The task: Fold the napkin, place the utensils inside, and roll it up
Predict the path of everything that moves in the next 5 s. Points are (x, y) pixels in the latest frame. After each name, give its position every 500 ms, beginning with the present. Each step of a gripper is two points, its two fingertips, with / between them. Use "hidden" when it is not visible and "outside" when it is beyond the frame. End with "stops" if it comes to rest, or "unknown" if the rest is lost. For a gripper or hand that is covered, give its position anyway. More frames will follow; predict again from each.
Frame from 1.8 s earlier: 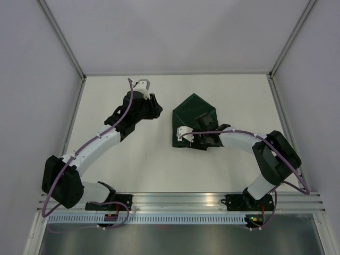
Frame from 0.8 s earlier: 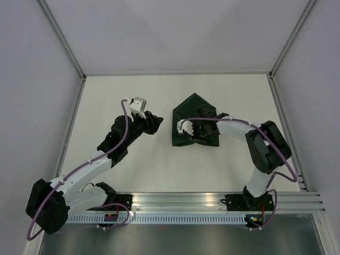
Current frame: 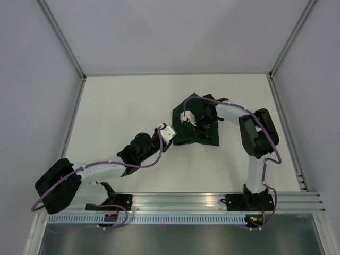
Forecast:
dark green napkin: (195, 123) (195, 124) (197, 127) (198, 129) (198, 130) (198, 130) (199, 131) (198, 131) (197, 131) (194, 131) (193, 131)
robot's left gripper: (173, 131)/(177, 135) (189, 135)/(192, 143) (193, 138)/(195, 146) (194, 141)/(195, 150) (195, 143)/(196, 148) (195, 146)/(196, 148) (196, 148)/(196, 150) (196, 151)/(196, 151) (196, 152)/(196, 152) (193, 151)/(193, 151) (192, 150)/(192, 150)
robot's right gripper: (196, 141)/(196, 139) (196, 142)/(196, 140) (197, 145)/(197, 144) (198, 147)/(198, 146) (198, 147)/(198, 146) (198, 147)/(198, 146) (199, 150)/(199, 147) (201, 149)/(201, 144) (206, 141)/(207, 135) (210, 137)/(212, 129) (207, 144)/(209, 133)

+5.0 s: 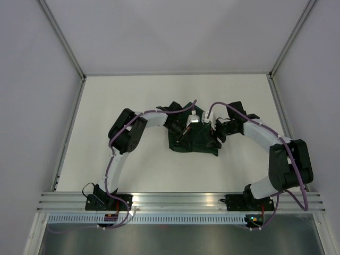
dark green napkin: (193, 131) (192, 132) (192, 132) (193, 132) (195, 133) (197, 136) (200, 137) (200, 138) (201, 139) (203, 139) (205, 139)
robot's left gripper: (192, 151)/(192, 151) (192, 152)/(192, 152) (191, 151)/(191, 151) (190, 149)/(191, 149) (185, 137)/(186, 139) (181, 127)/(184, 130) (195, 146)/(197, 154) (197, 150)/(198, 159) (202, 152)/(202, 160) (203, 156)/(203, 159) (204, 157)/(204, 159)
robot's right gripper: (206, 145)/(208, 134) (197, 152)/(197, 140) (196, 151)/(196, 146) (196, 150)/(196, 149) (199, 152)/(199, 151) (201, 154)/(201, 153) (202, 156)/(202, 155) (203, 157)/(203, 157) (203, 158)/(203, 157) stops

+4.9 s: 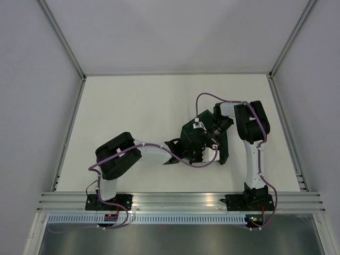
dark green napkin: (205, 139) (205, 139) (204, 139) (203, 140) (199, 141) stops
robot's left gripper: (204, 157)/(204, 159) (205, 157)/(205, 159) (206, 159)/(206, 160) (204, 158)/(204, 159) (201, 159)/(202, 160) (201, 161)/(201, 161) (200, 161)/(201, 162) (200, 159)/(201, 160) (194, 138)/(196, 139) (180, 131)/(182, 133) (190, 145)/(193, 149)
robot's right gripper: (205, 157)/(205, 157) (207, 153)/(207, 151) (209, 138)/(211, 134) (219, 133)/(221, 128) (216, 151)/(217, 143) (205, 163)/(206, 152) (203, 164)/(203, 155) (202, 161)/(202, 160) stops

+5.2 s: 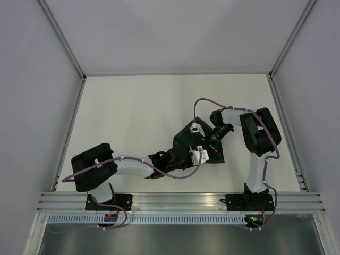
robot's left gripper: (195, 152)/(197, 158) (199, 156)/(200, 163) (201, 155)/(202, 163) (202, 157)/(203, 162) (205, 159)/(205, 162) (205, 159)/(205, 161) (204, 159)/(205, 161) (203, 162)/(203, 163) stops
robot's right gripper: (203, 161)/(203, 160) (203, 161)/(203, 161) (203, 162)/(204, 161) (204, 162)/(204, 161) (206, 161)/(207, 158) (208, 144)/(210, 139) (213, 148)/(215, 138) (206, 162)/(208, 150) (204, 165)/(205, 152) (203, 165)/(204, 157) (203, 163)/(203, 160)

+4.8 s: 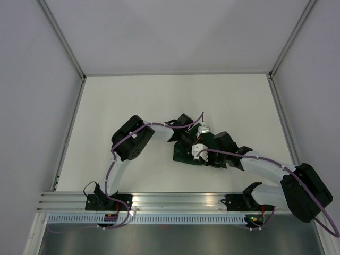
robot's left gripper: (202, 163)/(203, 164) (197, 155)/(199, 157) (184, 138)/(187, 141) (180, 140)/(185, 146) (194, 155)/(197, 164) (198, 155)/(200, 164) (200, 159)/(201, 163) (200, 158)/(201, 161) (199, 154)/(200, 156) (201, 154)/(201, 155) (198, 160)/(198, 160)
robot's right gripper: (203, 163)/(203, 160) (202, 162)/(202, 159) (202, 160)/(201, 157) (203, 162)/(203, 161) (204, 163)/(204, 162) (204, 163)/(204, 162) (205, 163)/(205, 162) (206, 160)/(206, 158) (211, 144)/(211, 139) (208, 158)/(209, 146) (202, 158)/(203, 145)

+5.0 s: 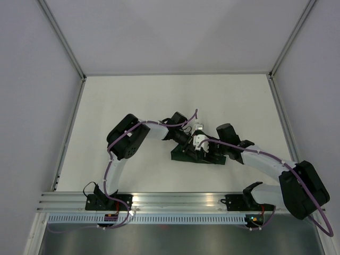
robot's left gripper: (198, 160)/(198, 160) (197, 160)/(198, 161) (197, 161)/(197, 161) (196, 157)/(197, 159) (187, 144)/(189, 146) (177, 128)/(181, 131) (191, 149)/(195, 156) (193, 156)/(197, 169) (195, 161)/(196, 165) (198, 162)/(198, 164) (200, 160)/(200, 162)
robot's right gripper: (202, 158)/(203, 145) (201, 163)/(201, 150) (200, 163)/(200, 154) (199, 162)/(199, 158) (198, 160)/(198, 157) (199, 160)/(198, 158) (199, 164)/(199, 162) (199, 164)/(199, 163) (200, 165)/(200, 164) (201, 163)/(202, 160) (206, 145)/(208, 139)

